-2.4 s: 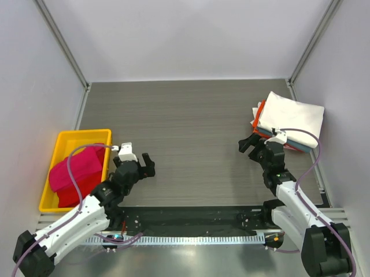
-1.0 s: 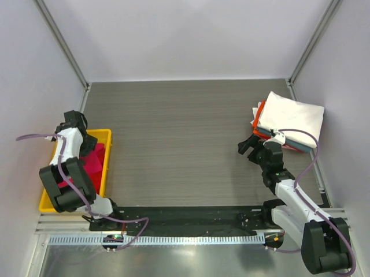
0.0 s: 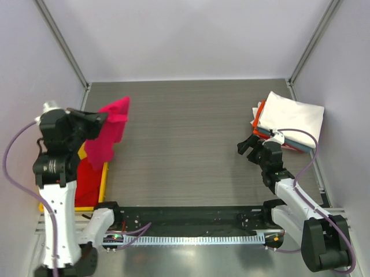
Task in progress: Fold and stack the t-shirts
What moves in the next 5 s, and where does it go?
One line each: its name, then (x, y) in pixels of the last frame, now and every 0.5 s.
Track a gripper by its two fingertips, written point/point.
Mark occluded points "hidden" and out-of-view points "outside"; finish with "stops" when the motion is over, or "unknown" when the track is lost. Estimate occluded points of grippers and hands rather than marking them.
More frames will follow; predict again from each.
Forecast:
pink t-shirt: (106, 132) (192, 102) (206, 126) (191, 152) (191, 152) (191, 152) (191, 152) (192, 152) (190, 135) (197, 108) (193, 141)
robot's left gripper: (108, 112)/(108, 112) (212, 68)/(212, 68) (145, 149)/(155, 133) (151, 152)/(168, 144) (171, 149)/(185, 148) (175, 145)/(188, 144) (176, 148)/(187, 147) (181, 153)/(184, 153) (160, 125)/(160, 125) (121, 104)/(122, 104) (126, 147)/(140, 141)
robot's right gripper: (239, 144)/(254, 152) (239, 145)/(254, 152) (240, 142)/(255, 150) (235, 146)/(241, 149) (221, 142)/(227, 144) (216, 132)/(222, 134) (216, 131)/(216, 131) (222, 132)/(222, 132) (232, 120)/(232, 120) (254, 65)/(254, 65) (248, 134)/(248, 134)

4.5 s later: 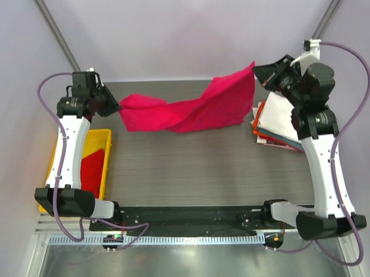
pink t-shirt: (198, 106) (192, 144) (194, 147) (194, 147) (194, 147) (194, 148) (194, 148) (185, 124) (208, 125) (215, 166) (197, 152)
robot's left gripper: (120, 108)/(122, 107) (128, 149)/(142, 143) (130, 152)/(137, 148) (125, 150)/(131, 147) (128, 150)/(128, 150) (120, 145)/(120, 145) (123, 153)/(123, 153) (109, 114)/(109, 114) (74, 101)/(74, 101) (52, 92)/(52, 92) (99, 100)/(99, 100)
robot's right gripper: (254, 68)/(254, 68) (249, 138)/(249, 138) (251, 156)/(251, 156) (251, 157)/(251, 157) (251, 157)/(251, 157) (253, 158)/(253, 158) (252, 154)/(252, 154) (254, 87)/(254, 87) (329, 72)/(329, 72) outside (268, 56)/(268, 56)

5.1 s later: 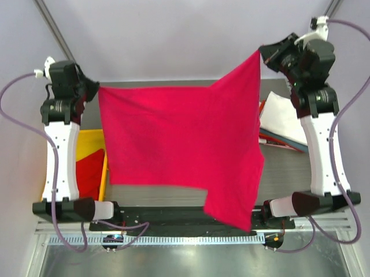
pink t-shirt: (190, 141) (185, 116) (181, 102) (183, 119) (183, 125) (183, 127) (183, 125) (183, 122) stops
robot's left gripper: (97, 83)/(97, 83) (83, 44)/(83, 44) (115, 118)/(115, 118) (120, 147)/(120, 147) (116, 156)/(116, 156) (116, 163)/(116, 163) (114, 156)/(114, 156) (113, 150)/(113, 150) (112, 142)/(112, 142) (113, 139)/(113, 139) (114, 138)/(114, 138)
robot's right gripper: (262, 47)/(262, 47) outside (248, 103)/(248, 103) (242, 146)/(242, 146) (246, 157)/(246, 157) (253, 155)/(253, 155) (253, 134)/(253, 134) (249, 118)/(249, 118) (248, 108)/(248, 108) (246, 104)/(246, 104) (244, 102)/(244, 102)

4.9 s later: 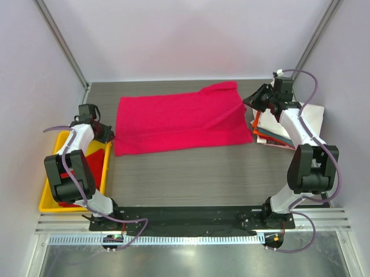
robot's left gripper: (113, 137)/(113, 137) (114, 136)/(114, 136) (115, 134)/(115, 134) (113, 131)/(117, 120) (124, 151)/(127, 141) (124, 157)/(127, 148) (123, 157)/(125, 148) (121, 159)/(123, 152) (122, 155)/(123, 150) (123, 152)/(123, 152) (123, 154)/(123, 154)
robot's right gripper: (244, 102)/(244, 102) (243, 98)/(243, 98) (241, 98)/(242, 100) (238, 104)/(245, 110) (241, 130)/(246, 136) (246, 135)/(251, 143) (245, 135)/(247, 140) (251, 142)/(251, 142) (252, 147)/(252, 147) (252, 149)/(252, 149) (237, 114)/(237, 114)

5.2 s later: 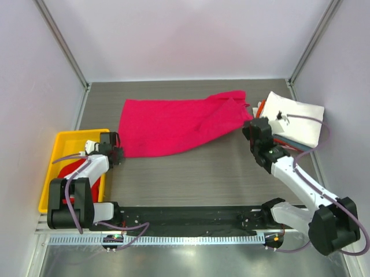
pink t-shirt: (182, 123) (188, 133) (179, 128) (190, 136) (184, 136) (184, 135) (187, 137) (188, 140) stops
robot's left gripper: (120, 155)/(120, 155) (116, 156)/(116, 156) (115, 151)/(115, 151) (114, 155)/(114, 155) (114, 159)/(114, 159) (112, 159)/(112, 159) (112, 160)/(112, 160) (111, 164)/(112, 162) (109, 151)/(113, 144) (120, 134)/(126, 128) (125, 124)/(132, 117)
robot's right gripper: (246, 123)/(246, 123) (253, 162)/(253, 162) (238, 113)/(238, 113) (256, 165)/(256, 165) (253, 164)/(253, 164) (245, 115)/(245, 115) (254, 167)/(254, 167) (255, 168)/(259, 174) (255, 153)/(258, 157) (241, 129)/(241, 129) (234, 109)/(241, 112)

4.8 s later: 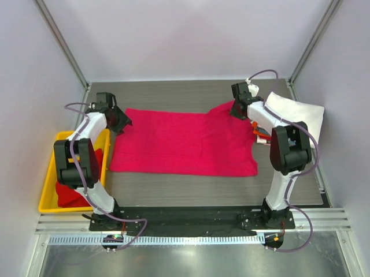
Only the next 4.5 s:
robot's left gripper: (125, 131)/(131, 125) (124, 113)/(131, 104) (120, 110)/(129, 102) (122, 107)/(129, 100) (124, 108)/(129, 105) (126, 110)/(128, 108) (128, 110)/(128, 110) (125, 113)/(125, 113) (122, 114)/(122, 114) (119, 115)/(119, 115)
robot's right gripper: (235, 115)/(238, 117) (236, 97)/(246, 101) (234, 100)/(243, 104) (236, 100)/(244, 102) (238, 100)/(240, 100) (238, 100)/(239, 100) (239, 102)/(239, 102) (242, 93)/(243, 93) (242, 103)/(242, 103) (243, 114)/(244, 114)

